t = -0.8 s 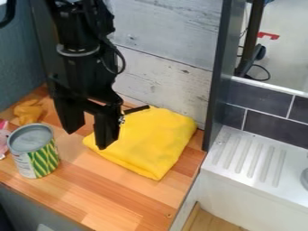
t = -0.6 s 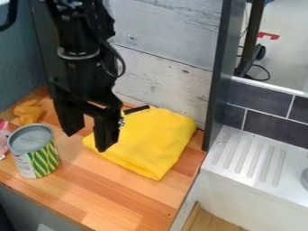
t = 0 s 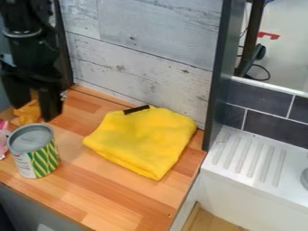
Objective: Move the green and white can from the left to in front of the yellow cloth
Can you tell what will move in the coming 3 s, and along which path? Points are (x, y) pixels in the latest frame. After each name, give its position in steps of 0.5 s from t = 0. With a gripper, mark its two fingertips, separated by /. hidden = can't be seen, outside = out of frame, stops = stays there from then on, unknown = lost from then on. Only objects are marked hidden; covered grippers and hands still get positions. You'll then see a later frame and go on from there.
green and white can: (34, 151) (34, 151) (34, 151) (38, 153) (62, 166) (85, 178) (108, 190)
black robot gripper: (22, 105)/(51, 119) (8, 111)/(19, 124) (0, 115)/(0, 128) (4, 119)/(7, 132) (26, 131)/(36, 146) (47, 144)/(65, 160) (70, 151)/(92, 167)

